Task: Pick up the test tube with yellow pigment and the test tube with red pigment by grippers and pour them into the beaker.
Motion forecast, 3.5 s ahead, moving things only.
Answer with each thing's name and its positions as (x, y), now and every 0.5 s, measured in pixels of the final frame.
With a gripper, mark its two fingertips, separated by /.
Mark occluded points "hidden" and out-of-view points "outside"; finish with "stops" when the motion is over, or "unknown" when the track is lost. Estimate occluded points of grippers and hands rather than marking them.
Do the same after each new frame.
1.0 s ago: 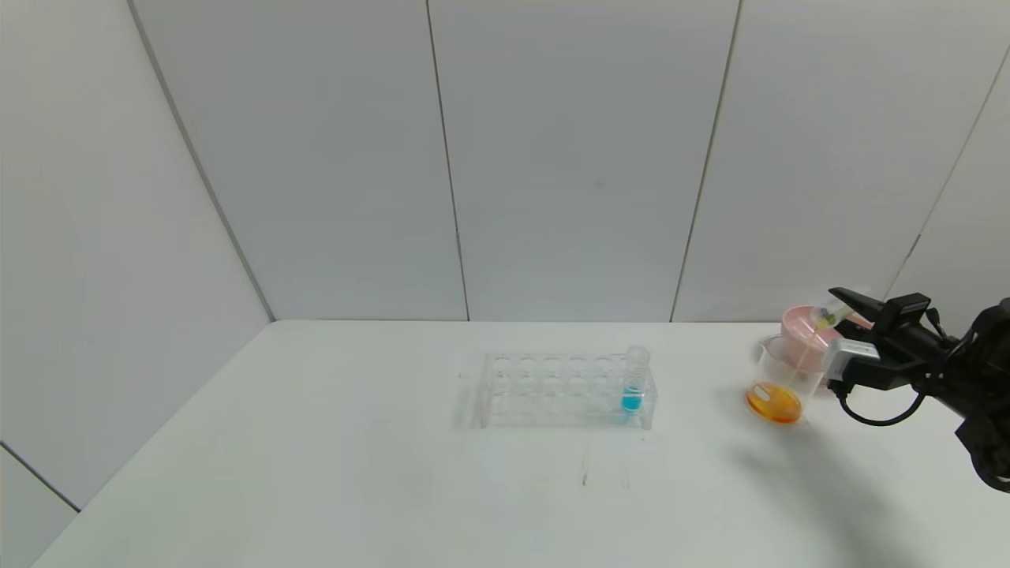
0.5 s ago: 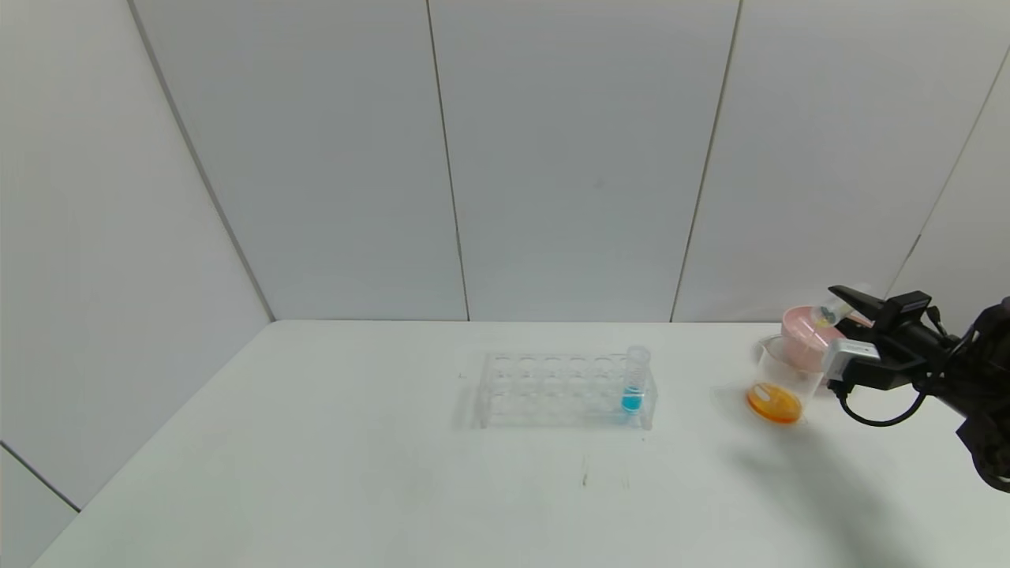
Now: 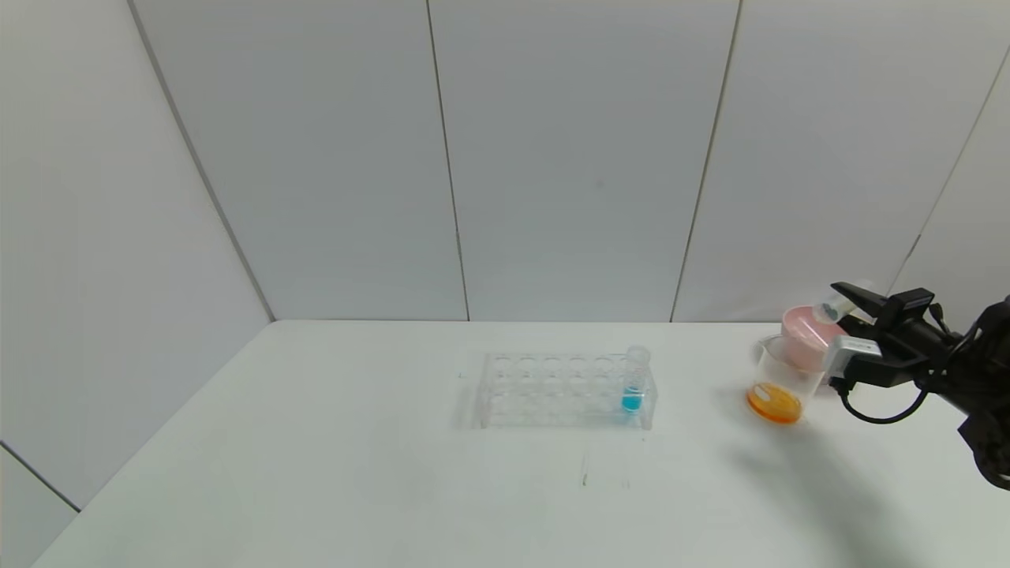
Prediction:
clear test tube with yellow pigment: (844, 300) (852, 296) (864, 285) (848, 347) stops
robot's right gripper: (827, 307)/(834, 291) (833, 305)/(842, 289) (853, 259)/(873, 250) (837, 282)/(882, 266) (853, 264)/(919, 246) (989, 208)/outside outside outside

